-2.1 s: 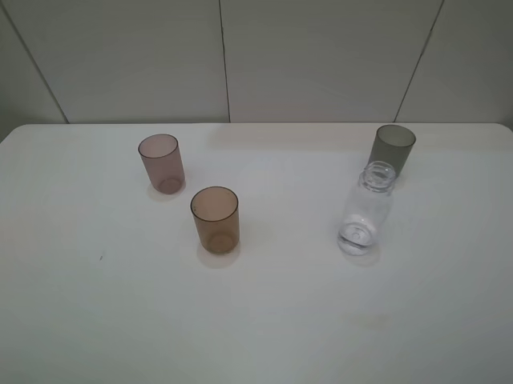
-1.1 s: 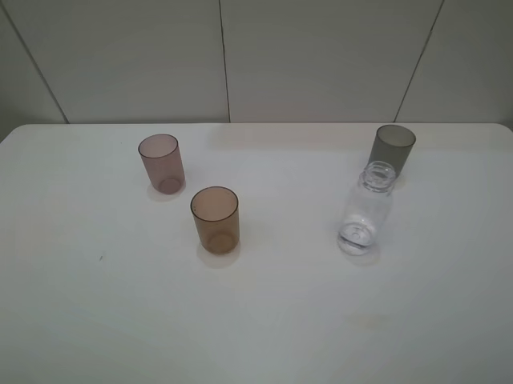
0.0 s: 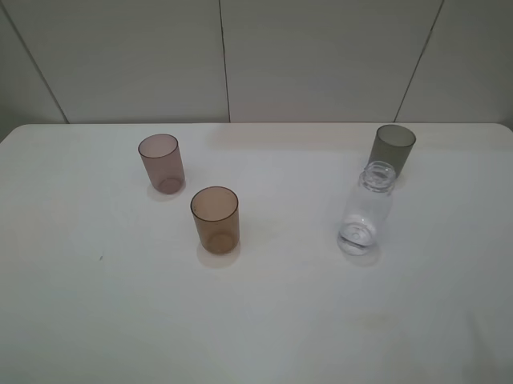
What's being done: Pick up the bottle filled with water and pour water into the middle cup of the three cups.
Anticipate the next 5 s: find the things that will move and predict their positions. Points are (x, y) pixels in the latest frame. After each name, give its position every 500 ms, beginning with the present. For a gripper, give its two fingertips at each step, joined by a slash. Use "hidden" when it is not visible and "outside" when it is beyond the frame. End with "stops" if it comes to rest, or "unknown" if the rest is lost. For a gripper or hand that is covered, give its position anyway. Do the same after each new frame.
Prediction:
clear plastic bottle: (366, 210) (366, 210) (366, 210) (366, 210) (366, 210) (366, 210) (366, 210) (366, 209) (366, 208) (370, 205) (370, 191)
black robot gripper: outside (418, 146)/(491, 131) (390, 196)/(451, 175) (369, 217)/(425, 202) (354, 231)/(406, 218) (348, 234)/(399, 218) (342, 236)/(392, 218) (338, 220)/(386, 204) (335, 204)/(381, 192) (338, 198)/(376, 190) (338, 182)/(376, 175)

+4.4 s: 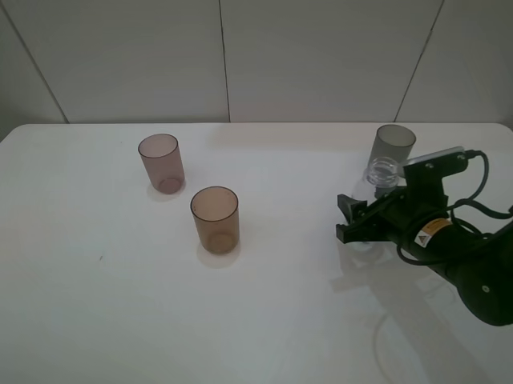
clear plastic bottle: (370, 206) (371, 197) (361, 146) (344, 126) (317, 150) (289, 159) (260, 158) (254, 157) (248, 152) (244, 150) (244, 149)
black robot gripper: (338, 199)/(376, 191) (338, 188)/(377, 181) (335, 136)/(373, 128) (315, 129)/(346, 106) (289, 169)/(312, 134) (269, 182)/(283, 143) (246, 179)/(254, 139) (244, 179)/(245, 136) (245, 175)/(235, 126) (246, 175)/(225, 123) (250, 172)/(220, 123)

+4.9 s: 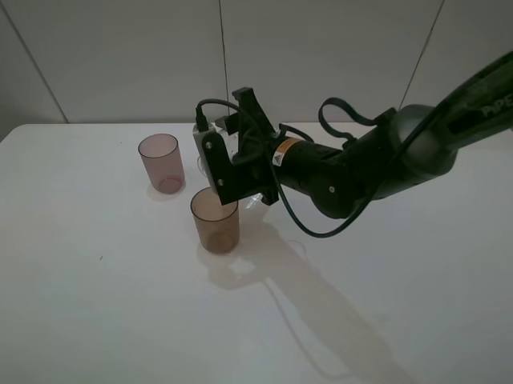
clear plastic bottle: (244, 150) (243, 145) (242, 141) (242, 137) (240, 134) (239, 131) (237, 125) (237, 123) (238, 124) (249, 138) (264, 153)
black robot gripper: (249, 173)/(220, 123) (251, 168)/(223, 121) (252, 162)/(220, 121) (251, 156)/(216, 120) (250, 151)/(213, 118) (250, 146)/(209, 117) (250, 139)/(208, 111) (250, 136)/(209, 109) (251, 139)/(212, 109) (251, 164)/(242, 117) (256, 177)/(266, 132)

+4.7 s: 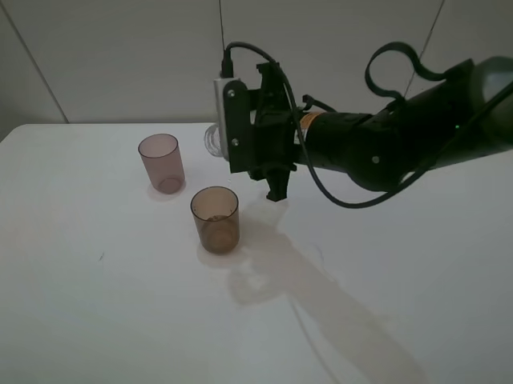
clear plastic bottle: (253, 143) (270, 159) (287, 175) (301, 189) (301, 191) stops
black robot gripper: (252, 173)/(253, 120) (258, 179)/(274, 139) (265, 185)/(294, 157) (271, 182)/(312, 165) (275, 146)/(324, 128) (299, 125)/(348, 104) (382, 158)/(411, 128) outside outside outside outside

